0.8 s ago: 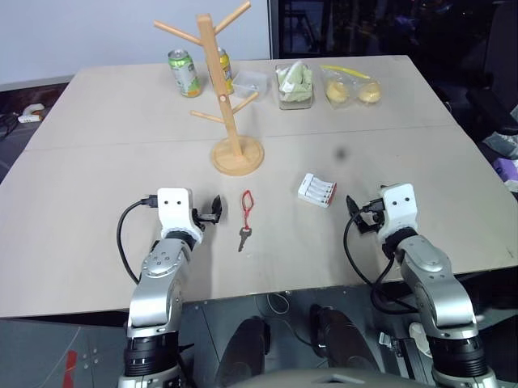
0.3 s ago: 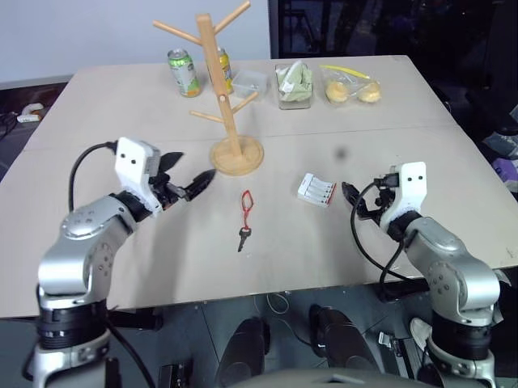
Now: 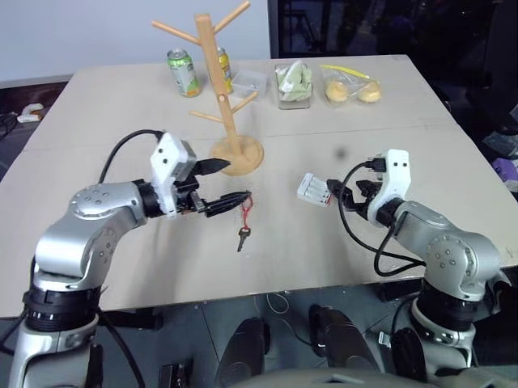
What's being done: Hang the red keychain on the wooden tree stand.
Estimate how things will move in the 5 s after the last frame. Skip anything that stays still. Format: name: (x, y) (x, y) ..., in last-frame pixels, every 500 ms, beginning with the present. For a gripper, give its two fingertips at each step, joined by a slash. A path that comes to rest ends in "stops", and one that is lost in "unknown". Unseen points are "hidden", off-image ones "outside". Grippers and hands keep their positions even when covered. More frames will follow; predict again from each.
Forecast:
white battery charger: (316, 191) (316, 191) (308, 192) (325, 183) (373, 171) (397, 166) hidden hidden hidden hidden hidden
left gripper: (231, 162)/(251, 193) (251, 166)/(268, 200) (250, 163)/(269, 196) (252, 157)/(272, 190) (282, 151)/(298, 188) (299, 149)/(313, 187) (238, 166)/(257, 198) (222, 185)/(253, 207) (221, 204)/(264, 216) (221, 211)/(269, 218) (233, 212)/(255, 214)
right gripper: (327, 180)/(357, 181) (316, 196)/(338, 188) (313, 196)/(323, 189) (332, 187)/(338, 179) (381, 175)/(385, 168) (401, 165)/(421, 163) (355, 150)/(385, 148) (333, 168)/(356, 151) (320, 194)/(333, 160) (317, 204)/(325, 161) (318, 201)/(325, 158)

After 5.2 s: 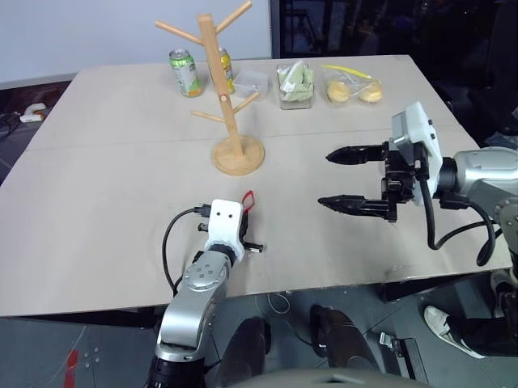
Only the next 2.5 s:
key with red keychain loop: (243, 220) (209, 179) (215, 128) (220, 106) (215, 116) (231, 110)
left gripper: (240, 213)/(246, 213) (207, 176)/(212, 178) (209, 127)/(215, 130) (213, 104)/(219, 108) (208, 115)/(214, 119) (186, 110)/(222, 137)
right gripper: (317, 200)/(325, 158) (311, 199)/(321, 158) (297, 181)/(312, 137) (287, 159)/(306, 112) (287, 154)/(308, 108) (284, 144)/(306, 97)

